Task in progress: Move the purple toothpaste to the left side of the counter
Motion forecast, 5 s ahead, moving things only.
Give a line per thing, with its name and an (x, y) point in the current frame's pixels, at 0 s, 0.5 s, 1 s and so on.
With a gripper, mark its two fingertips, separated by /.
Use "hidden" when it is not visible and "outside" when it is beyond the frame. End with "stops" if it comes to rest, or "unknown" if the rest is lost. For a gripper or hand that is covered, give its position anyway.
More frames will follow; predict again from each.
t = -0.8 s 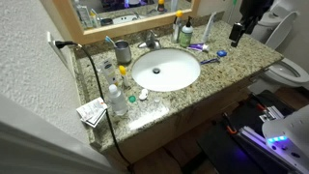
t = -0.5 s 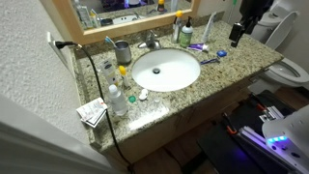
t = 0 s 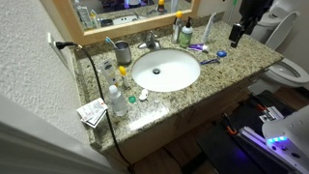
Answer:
purple toothpaste tube: (198, 47) (198, 47) (198, 47) (198, 47) (198, 47) (198, 47) (198, 47) (198, 47) (200, 44) (204, 38) (209, 33)
gripper: (247, 33)/(234, 45) (246, 32)/(233, 44) (239, 30)/(226, 41) (233, 27)/(221, 40) (222, 35)/(211, 45) (215, 39)/(205, 48) (208, 43)/(200, 51) (203, 47)/(200, 50) (205, 47)/(202, 51) (218, 50)/(216, 54) (218, 36)/(216, 40)

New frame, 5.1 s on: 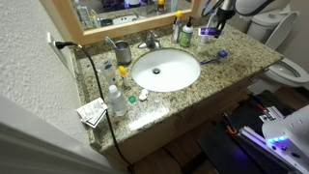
purple toothpaste tube: (210, 31) (207, 27) (180, 44) (173, 54) (161, 60) (147, 64) (134, 67) (126, 68) (122, 67) stops
gripper: (218, 32)/(216, 37) (216, 27)/(215, 31) (188, 44)/(188, 49) (184, 48)/(185, 53) (158, 71)/(157, 76) (156, 71)/(154, 74) (142, 67)/(139, 69) (138, 68)/(135, 70) (128, 67)/(125, 69) (126, 67)/(120, 71) (133, 56)/(123, 65)

